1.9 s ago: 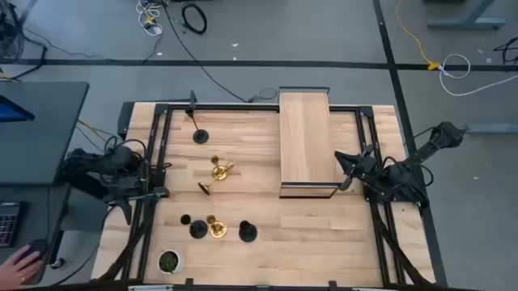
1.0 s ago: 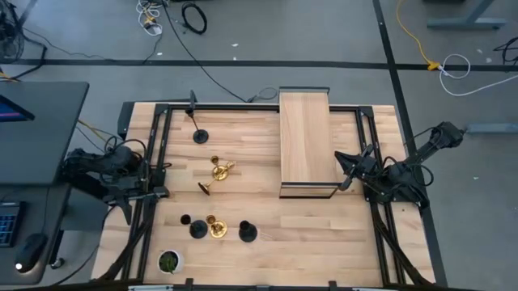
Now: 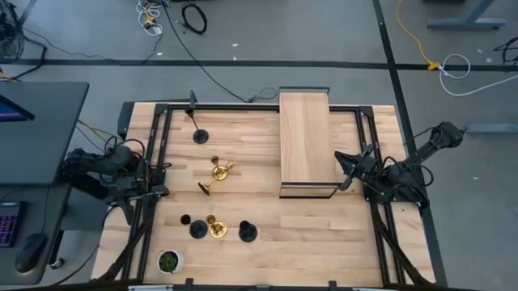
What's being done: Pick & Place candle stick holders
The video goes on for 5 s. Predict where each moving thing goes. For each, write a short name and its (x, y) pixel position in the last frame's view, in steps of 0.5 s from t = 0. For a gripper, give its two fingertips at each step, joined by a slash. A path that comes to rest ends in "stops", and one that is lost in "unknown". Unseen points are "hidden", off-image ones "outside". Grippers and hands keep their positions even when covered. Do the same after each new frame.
robot's left gripper: (144, 223)/(130, 226) (167, 206)/(154, 214) (178, 185)/(168, 197) (179, 182)/(169, 194) (180, 181)/(171, 193) (180, 181)/(171, 192) (183, 173)/(175, 185) (190, 170)/(184, 182) (198, 182)/(189, 192) (196, 199)/(187, 210) (186, 205)/(177, 215)
robot's right gripper: (334, 153)/(334, 152) (334, 153)/(334, 152) (334, 153)/(334, 152) (335, 152)/(335, 151) (342, 154)/(342, 154) (309, 179)/(309, 177) (291, 197)/(291, 196) (289, 204)/(289, 203) (288, 205)/(288, 204) (284, 217)/(284, 216) (285, 232)/(285, 230)

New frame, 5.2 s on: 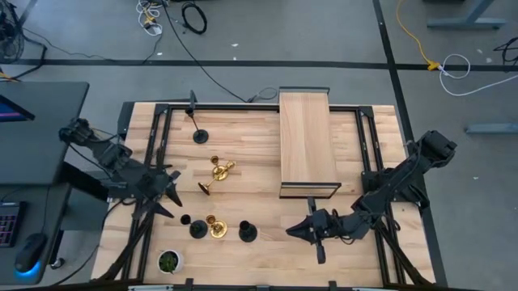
black candlestick holder: (194, 226) (194, 226) (194, 226) (194, 225) (194, 217) (194, 209) (200, 198) (231, 172) (261, 146) (281, 143) (285, 146)
robot's left gripper: (183, 208)/(175, 218) (183, 218)/(178, 226) (194, 223)/(191, 231) (201, 220)/(199, 229) (200, 224)/(200, 225) (200, 225)/(200, 225) (199, 190)/(199, 190) (233, 160)/(233, 160) (266, 140)/(266, 140) (289, 140)/(289, 140) (293, 143)/(293, 143)
robot's right gripper: (287, 233)/(287, 231) (287, 229)/(287, 228) (287, 229)/(287, 228) (287, 229)/(287, 228) (287, 229)/(287, 228) (287, 229)/(287, 228) (287, 229)/(287, 227) (287, 225)/(287, 223) (288, 220)/(288, 219) (298, 177)/(298, 176) (289, 154)/(290, 153)

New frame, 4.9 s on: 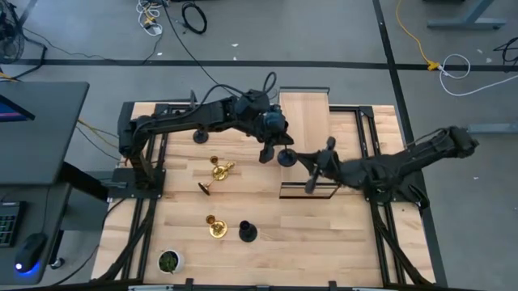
black candlestick holder: (286, 146) (282, 146) (282, 145) (282, 145) (282, 145) (282, 141) (285, 141) (311, 136) (325, 117) (328, 99) (324, 91)
robot's left gripper: (293, 143)/(293, 143) (291, 144)/(291, 144) (291, 143)/(291, 143) (291, 143)/(291, 143) (291, 143)/(291, 144) (291, 142)/(291, 144) (290, 141)/(290, 142) (285, 131)/(284, 137) (283, 130)/(283, 140) (284, 131)/(283, 141) (285, 136)/(284, 145)
robot's right gripper: (294, 155)/(294, 154) (283, 156)/(287, 146) (277, 154)/(285, 138) (273, 148)/(281, 134) (274, 146)/(279, 136) (276, 142)/(277, 141) (280, 141)/(280, 141) (305, 134)/(306, 134) (319, 114)/(320, 114) (323, 95)/(323, 95) (319, 90)/(319, 90)

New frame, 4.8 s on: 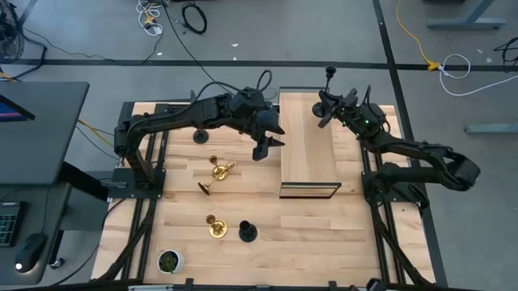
robot's left gripper: (285, 135)/(284, 145) (285, 136)/(284, 145) (285, 135)/(284, 145) (285, 135)/(284, 145) (285, 135)/(284, 145) (282, 137)/(281, 147) (282, 138)/(281, 147) (268, 157)/(266, 167) (230, 166)/(230, 176) (202, 169)/(206, 177) (208, 162)/(214, 169)
robot's right gripper: (319, 92)/(319, 92) (318, 88)/(318, 88) (318, 87)/(318, 87) (313, 93)/(315, 91) (315, 96)/(321, 90) (320, 106)/(327, 96) (325, 149)/(322, 134) (330, 181)/(321, 166) (326, 187)/(317, 172) (324, 183)/(316, 168) (323, 183)/(315, 168)

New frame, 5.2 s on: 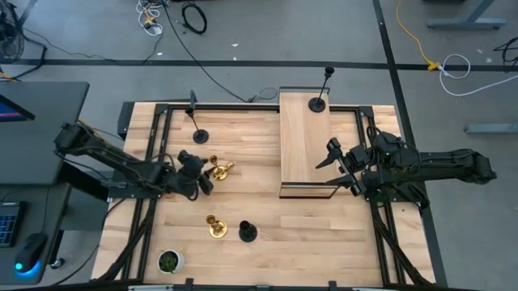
short gold candlestick holder: (219, 168) (219, 168) (219, 168) (218, 169) (223, 164) (230, 156) (252, 159) (271, 164) (283, 166) stops
tall gold candlestick holder: (215, 178) (215, 178) (215, 178) (216, 178) (222, 188) (227, 201) (229, 206) stops
robot's left gripper: (211, 160)/(216, 167) (213, 160)/(218, 167) (217, 158)/(221, 165) (220, 162)/(220, 163) (222, 159)/(223, 160) (231, 149)/(231, 150) (254, 149)/(254, 151) (287, 161)/(287, 163) (292, 162)/(292, 164) stops
robot's right gripper: (323, 183)/(315, 168) (323, 183)/(315, 168) (323, 183)/(315, 168) (323, 183)/(315, 168) (320, 181)/(313, 166) (314, 180)/(308, 166) (309, 170)/(305, 156) (298, 166)/(296, 152) (289, 171)/(287, 160) (278, 170)/(277, 159) (276, 166)/(276, 165)

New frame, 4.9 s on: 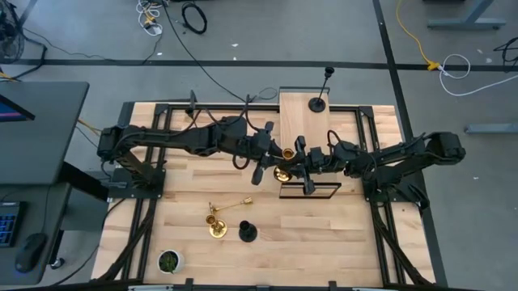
short gold candlestick holder: (284, 166) (284, 162) (299, 141) (303, 115) (294, 98) (295, 91) (293, 91) (293, 91) (294, 89) (294, 88) (291, 85)
robot's left gripper: (292, 161)/(291, 164) (290, 158)/(289, 161) (282, 151)/(281, 154) (282, 153)/(281, 157) (281, 155)/(280, 158) (280, 155)/(280, 158) (280, 155)/(279, 159) (280, 155)/(279, 159) (279, 156)/(279, 160) (279, 157)/(278, 161) (276, 159)/(276, 163)
robot's right gripper: (277, 166)/(276, 165) (277, 162)/(277, 162) (292, 139)/(293, 139) (298, 112)/(298, 112) (290, 96)/(290, 96) (291, 88)/(292, 88) (288, 89)/(289, 89) (289, 88)/(290, 88) (290, 84)/(290, 84) stops

